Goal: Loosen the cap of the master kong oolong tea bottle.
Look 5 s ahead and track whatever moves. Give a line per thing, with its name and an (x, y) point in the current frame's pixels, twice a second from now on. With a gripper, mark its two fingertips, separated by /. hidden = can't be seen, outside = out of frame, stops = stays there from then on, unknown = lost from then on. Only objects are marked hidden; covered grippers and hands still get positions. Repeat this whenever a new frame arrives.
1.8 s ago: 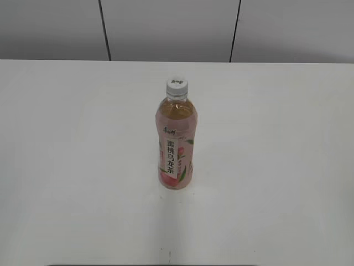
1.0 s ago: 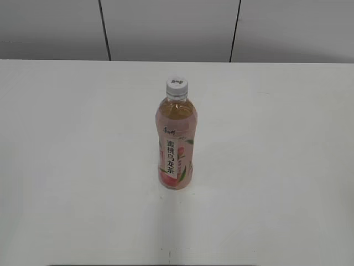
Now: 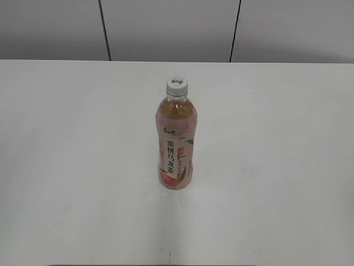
robot's left gripper: outside outside (13, 83)/(35, 91) (101, 128)/(119, 148) (130, 136)/(147, 157) (169, 126)/(185, 148) (175, 123)/(191, 142) (178, 124)/(189, 137) (179, 126)/(190, 139) (181, 127)/(191, 142) (181, 127)/(191, 143)
robot's right gripper: outside outside outside outside outside outside outside outside outside (240, 59)/(265, 54) (169, 47)/(196, 46)

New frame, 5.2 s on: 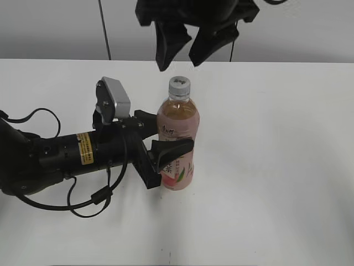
robot's right gripper: (164, 65)/(191, 61) (165, 85)/(192, 79) (169, 86)/(186, 82) (172, 90)/(181, 79) (179, 92)/(172, 78) (183, 91)/(166, 81) (180, 97)/(153, 68) (168, 44)/(200, 29) (147, 47)/(190, 59) (138, 64)/(176, 76) (154, 64)/(191, 73)

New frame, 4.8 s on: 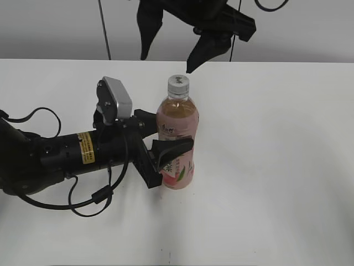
white bottle cap: (179, 84) (179, 84) (179, 84) (179, 85) (179, 86) (178, 84) (179, 76) (202, 48) (281, 81) (311, 142) (304, 167)
robot's right gripper: (147, 55)/(185, 66) (160, 72)/(197, 79) (163, 84)/(193, 89) (171, 86)/(189, 85) (176, 93)/(178, 79) (184, 93)/(169, 81) (184, 80)/(166, 73) (204, 51)/(194, 36) (280, 83)/(292, 78) (298, 155)/(311, 153) (300, 171)/(314, 170)

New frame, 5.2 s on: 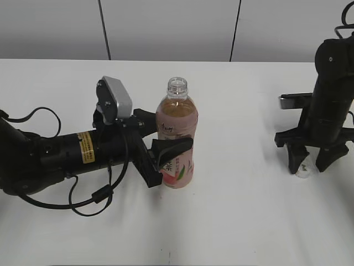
robot's left gripper: (179, 126)/(189, 141) (178, 124)/(189, 140) (178, 120)/(192, 141) (169, 121)/(181, 142) (167, 125)/(175, 150) (124, 80)/(135, 101) (38, 36)/(52, 32) (43, 31)/(58, 47) outside outside outside
robot's right gripper: (296, 171)/(318, 169) (294, 163)/(324, 161) (299, 151)/(330, 149) (302, 151)/(333, 148) (309, 145)/(341, 142) (310, 142)/(342, 138) (308, 142)/(340, 138) (306, 142)/(338, 139) (300, 143)/(331, 141) (324, 136)/outside outside

